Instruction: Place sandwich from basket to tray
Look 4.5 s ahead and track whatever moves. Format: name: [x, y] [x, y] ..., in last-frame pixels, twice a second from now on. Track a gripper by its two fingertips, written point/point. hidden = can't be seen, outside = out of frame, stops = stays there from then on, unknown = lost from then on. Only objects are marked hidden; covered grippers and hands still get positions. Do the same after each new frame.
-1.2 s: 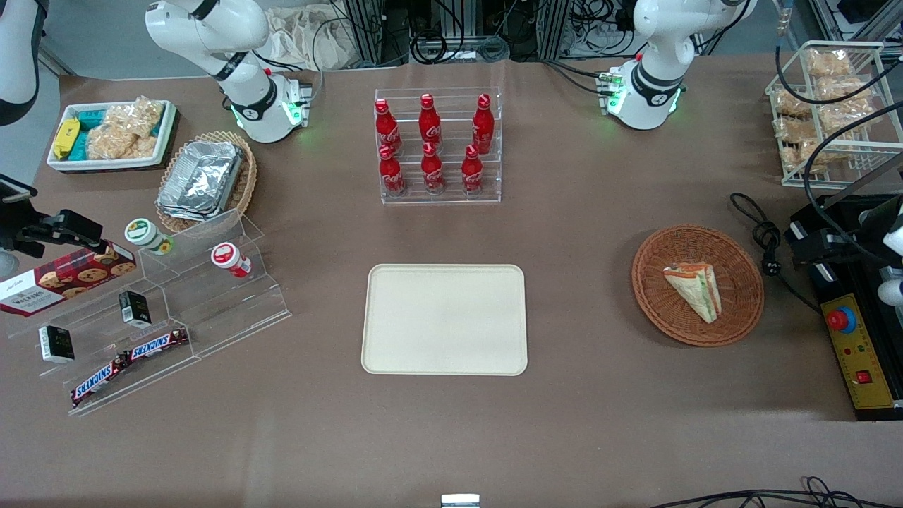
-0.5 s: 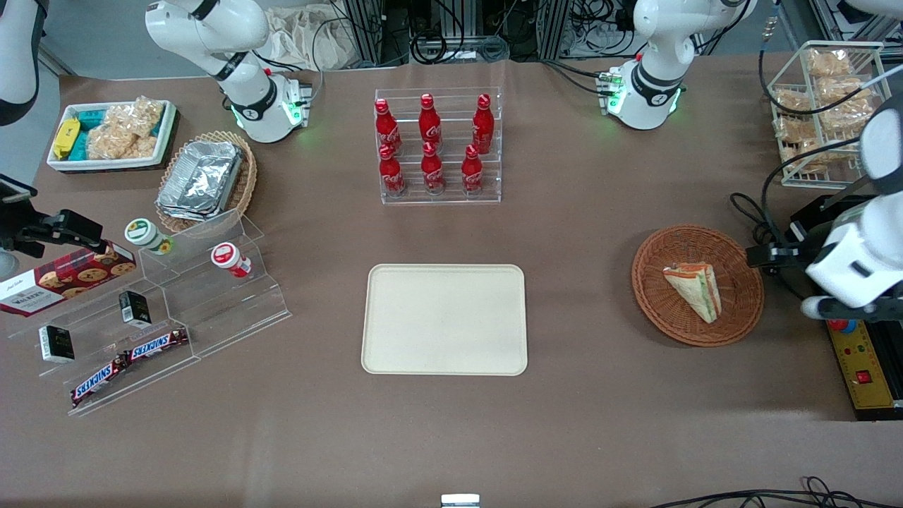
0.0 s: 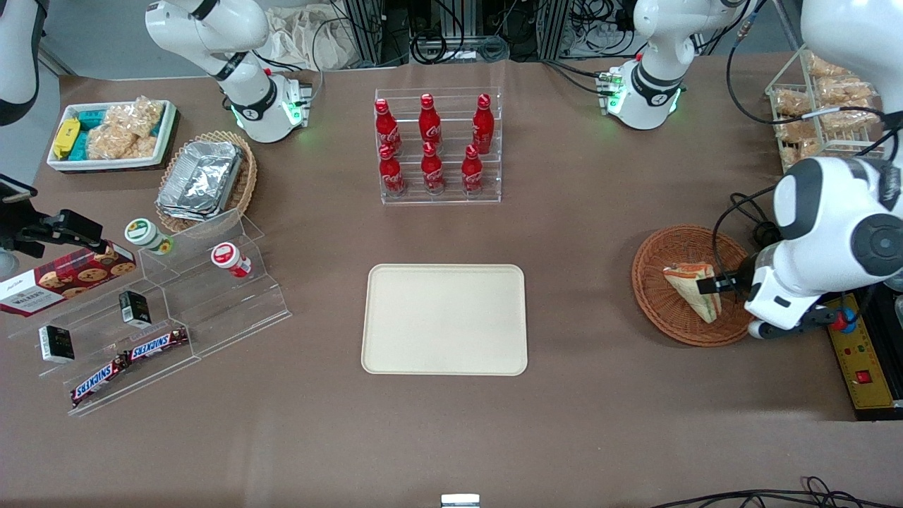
wrapped triangular sandwich: [696, 289] [696, 289] [709, 285] [723, 280] [737, 275] [665, 288] hidden hidden hidden [501, 317]
gripper: [704, 292]/[747, 281] [701, 309]/[733, 289] [689, 305]/[718, 286] [699, 291]/[712, 284] [741, 283]/[749, 278] [671, 291]/[679, 289] [524, 307]/[531, 308] [501, 318]/[509, 319] [491, 320]/[522, 319] [566, 338]/[615, 330]

